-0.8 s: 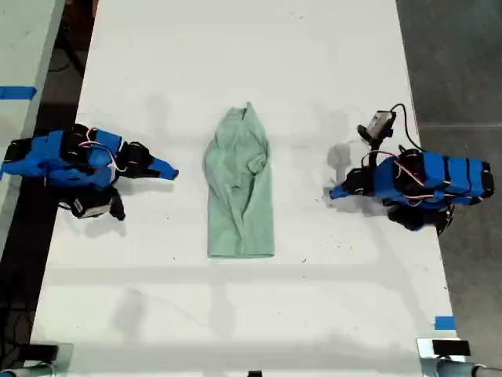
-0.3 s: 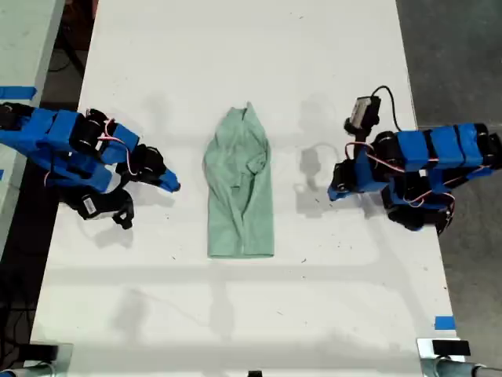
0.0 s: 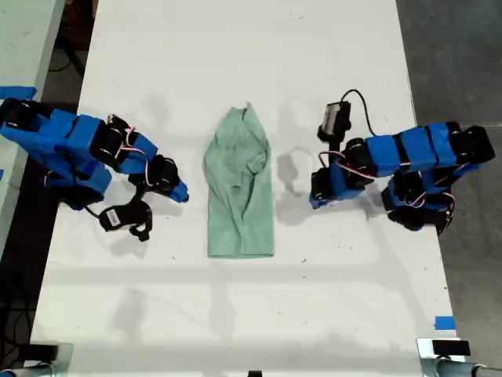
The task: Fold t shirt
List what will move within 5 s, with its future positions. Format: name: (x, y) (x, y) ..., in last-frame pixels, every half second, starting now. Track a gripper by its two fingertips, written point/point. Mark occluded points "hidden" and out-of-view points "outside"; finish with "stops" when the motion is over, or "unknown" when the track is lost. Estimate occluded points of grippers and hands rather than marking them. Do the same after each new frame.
green t-shirt: (239, 187) (239, 187) (239, 187) (238, 188) (235, 199) (230, 222) (224, 223) (224, 224) (227, 223) (228, 226) (235, 209)
robot's left gripper: (191, 198)/(191, 198) (214, 234)/(205, 233) (216, 241)/(202, 240) (216, 252)/(215, 252) (216, 253)/(215, 253) (198, 285)/(198, 285) (194, 270)/(193, 270) (200, 279)/(200, 279) (201, 281)/(200, 280) (211, 275)/(211, 275) (232, 179)/(232, 179)
robot's right gripper: (312, 201)/(313, 201) (283, 222)/(288, 222) (271, 233)/(281, 232) (269, 239)/(279, 238) (266, 250)/(269, 249) (273, 279)/(275, 279) (258, 273)/(260, 273) (248, 285)/(260, 280) (254, 282)/(256, 281) (245, 270)/(246, 269) (250, 195)/(251, 195)

